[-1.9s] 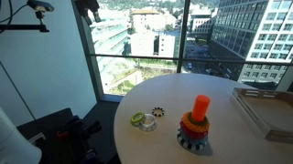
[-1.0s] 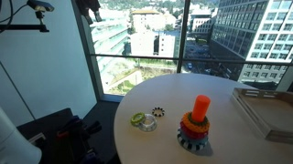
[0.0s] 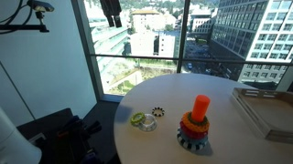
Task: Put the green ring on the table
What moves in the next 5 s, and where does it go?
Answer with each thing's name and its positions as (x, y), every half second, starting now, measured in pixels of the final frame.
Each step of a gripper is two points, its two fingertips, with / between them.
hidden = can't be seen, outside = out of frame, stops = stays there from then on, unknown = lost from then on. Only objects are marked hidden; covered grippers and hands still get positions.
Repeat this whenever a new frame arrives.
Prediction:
gripper: (119, 28)/(113, 27) (125, 42)/(121, 38) (133, 62)/(132, 56) (136, 71)/(136, 63) (136, 72)/(136, 64) (143, 80)/(145, 70) (157, 89)/(161, 78) (176, 102)/(179, 88) (187, 111)/(189, 96) (187, 113)/(188, 99) (192, 120)/(194, 104)

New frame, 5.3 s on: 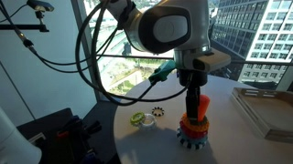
gripper: (194, 124)/(196, 107) (195, 122)/(196, 105) (193, 118)/(194, 102) (188, 113)/(190, 98) (184, 116)/(187, 100) (184, 117)/(186, 101) (184, 120)/(187, 104) (188, 121)/(191, 104) (189, 121)/(191, 106) (191, 121)/(193, 108) (193, 120)/(195, 109)

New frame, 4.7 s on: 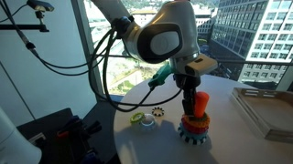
dark green ring: (198, 116) (200, 112) (206, 101) (205, 84) (188, 80) (172, 84) (162, 96) (155, 106) (151, 113) (151, 115) (151, 116)
gripper: (192, 120)/(194, 109) (195, 118)/(196, 107) (199, 107)/(200, 95) (198, 89)/(199, 78) (181, 80)/(182, 71) (167, 88)/(168, 80) (156, 102)/(158, 94) (150, 111)/(152, 103) (147, 117)/(148, 109) (147, 120)/(148, 112) (147, 120)/(149, 109)

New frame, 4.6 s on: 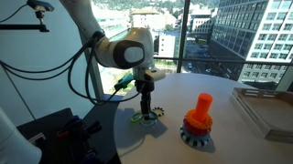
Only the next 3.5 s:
gripper: (147, 120)/(148, 112) (147, 120)/(149, 109) (146, 116)/(147, 105) (144, 110)/(143, 101) (139, 100)/(137, 91) (136, 79)/(134, 72) (136, 55)/(129, 52) (135, 37)/(125, 35)

